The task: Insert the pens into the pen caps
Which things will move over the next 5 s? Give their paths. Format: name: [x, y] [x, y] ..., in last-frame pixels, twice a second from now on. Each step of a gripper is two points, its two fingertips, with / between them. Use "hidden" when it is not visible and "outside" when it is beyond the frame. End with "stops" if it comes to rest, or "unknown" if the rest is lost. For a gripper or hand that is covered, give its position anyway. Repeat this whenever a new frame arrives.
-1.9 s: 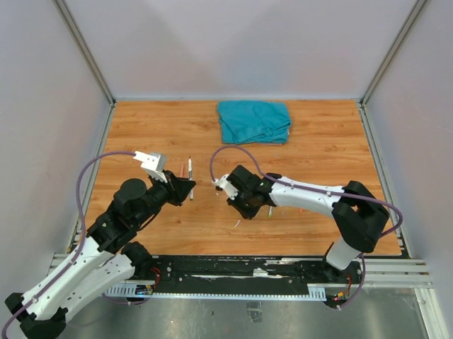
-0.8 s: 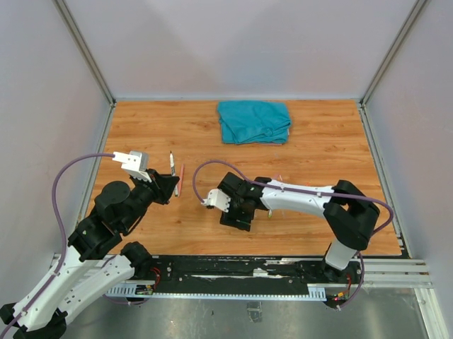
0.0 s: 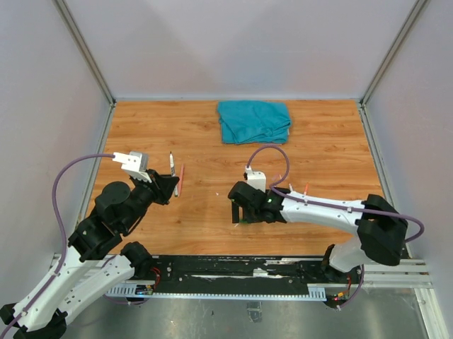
robot's right gripper: [236, 217]/[259, 215] [235, 218]/[258, 220] [237, 219]/[259, 222] [238, 219]/[257, 222] [241, 221]/[256, 223] [245, 221]/[255, 222] [241, 217]/[251, 213] [240, 223]/[245, 215] [239, 230]/[246, 212] [228, 217]/[246, 208] [231, 215]/[251, 217]

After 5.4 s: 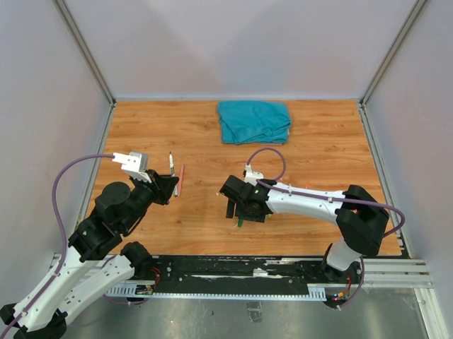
white pen with dark tip: [173, 174] [173, 174] [173, 174] [173, 174] [173, 174] [173, 174] [174, 174] [174, 173] [178, 173] [187, 176] [209, 189]
green pen cap: [241, 222] [241, 222] [241, 222] [240, 222] [244, 220] [248, 218] [249, 218] [254, 220] [261, 216] hidden [269, 189]
robot's left gripper: [176, 176]/[178, 177] [176, 176]/[178, 177] [176, 176]/[178, 177] [176, 176]/[178, 177] [176, 176]/[178, 177] [176, 176]/[178, 177] [176, 176]/[178, 177] [174, 176]/[176, 176] [180, 176]/[181, 176] [189, 179]/[191, 179] [211, 192]/[212, 192]
robot's right gripper: [232, 216]/[252, 219] [235, 217]/[250, 220] [238, 219]/[246, 221] [239, 220]/[243, 221] [242, 219]/[245, 219] [248, 217]/[250, 216] [248, 217]/[250, 215] [252, 218]/[254, 217] [256, 209]/[258, 208] [263, 200]/[265, 200] [268, 190]/[271, 190]

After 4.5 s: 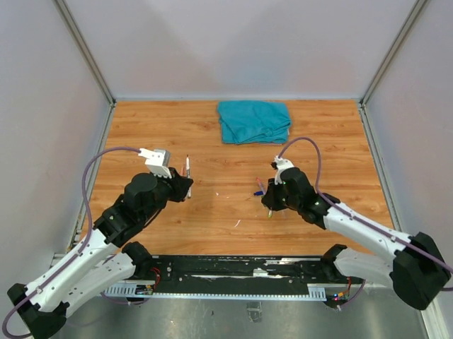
white pen with dark tip: [188, 177] [210, 190] [228, 206] [237, 211] [241, 213] stops
green pen cap: hidden [269, 189] [263, 190] [254, 185] [250, 182] [248, 184] [247, 186] [248, 185] [248, 186] stops
robot's left gripper: [190, 179]/[192, 179] [211, 193]/[213, 193] [230, 209]/[231, 210] [241, 216]/[243, 217] stops
robot's right gripper: [263, 199]/[266, 199] [269, 190]/[271, 190] [262, 190]/[263, 189] [253, 183]/[255, 183] [249, 180]/[250, 180] [247, 184]/[247, 183] [246, 185]/[246, 185] [247, 184]/[247, 183] [247, 184]/[248, 184] [246, 187]/[247, 187] [246, 190]/[247, 189]

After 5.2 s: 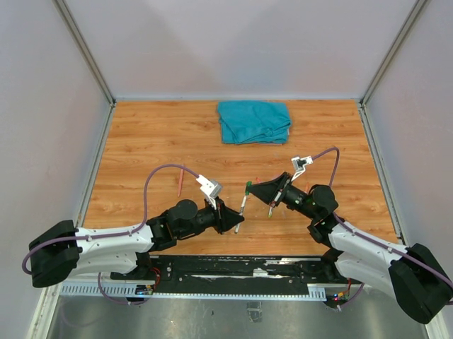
green pen cap: [248, 188] [249, 186] [247, 189] [246, 191] [245, 192] [245, 191] [243, 190] [243, 190] [243, 191] [243, 192] [241, 196]
robot's right gripper: [248, 186]/[248, 186] [248, 184]/[249, 184] [246, 187]/[247, 187] [245, 191]/[246, 190] [244, 193]/[245, 192] [246, 197]/[251, 191] [251, 184]/[262, 177] [243, 184]/[253, 178] [240, 186]/[243, 184] [240, 186]/[241, 186] [238, 192]/[239, 191]

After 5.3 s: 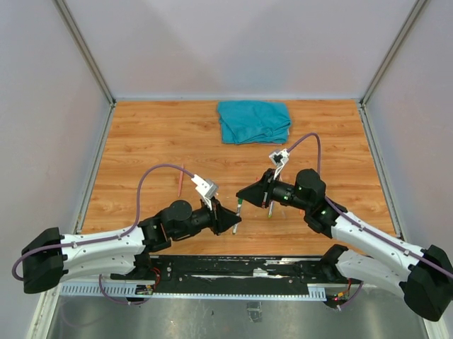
white pen with dark tip: [237, 215] [234, 221] [232, 227] [231, 229] [230, 231] [229, 233] [229, 233] [232, 224] [231, 214] [225, 212] [222, 208]
green pen cap: [240, 198] [236, 205] [235, 212] [234, 216] [234, 218] [232, 220] [234, 222] [235, 209] [231, 198] [227, 198] [225, 196]
robot's left gripper: [240, 215]/[241, 216] [236, 220]/[237, 221] [234, 226]/[235, 227] [234, 228]/[235, 229] [232, 230]/[233, 231] [232, 231]/[233, 232] [232, 231]/[233, 232] [236, 222]/[236, 223] [234, 210]/[235, 211] [227, 209]/[228, 210] [225, 206]/[226, 208]
robot's right gripper: [237, 194]/[238, 193] [232, 202]/[233, 201] [232, 210]/[233, 209] [232, 213]/[233, 212] [230, 217]/[232, 216] [230, 219]/[231, 218] [229, 221]/[231, 220] [234, 210]/[236, 208] [233, 207]/[244, 196] [250, 205]/[263, 190] [255, 211]/[269, 191]

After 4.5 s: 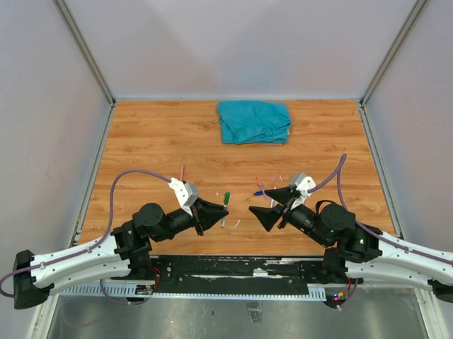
white pen with dark tip: [225, 212] [222, 208] [218, 188] [210, 184] [198, 183] [194, 182] [193, 182] [192, 182] hidden hidden hidden
green pen cap: [226, 198] [225, 196] [219, 175] hidden hidden hidden hidden hidden [193, 168] stops
robot's left gripper: [227, 209]/[228, 210] [225, 206]/[226, 207] [218, 186]/[220, 187] [212, 181]/[214, 182] [196, 182]/[197, 182] [190, 179]/[192, 179] [191, 178]/[197, 177] [199, 164]/[207, 164] [195, 180]/[203, 181] [195, 182]/[203, 183] [197, 184]/[205, 184]
robot's right gripper: [250, 205]/[264, 190] [255, 210]/[269, 190] [258, 187]/[277, 176] [264, 196]/[281, 188] [263, 202]/[279, 194] [261, 204]/[277, 197] [263, 205]/[278, 198] [267, 201]/[284, 195] [273, 201]/[284, 199] [272, 196]/[278, 196] [272, 197]/[275, 197]

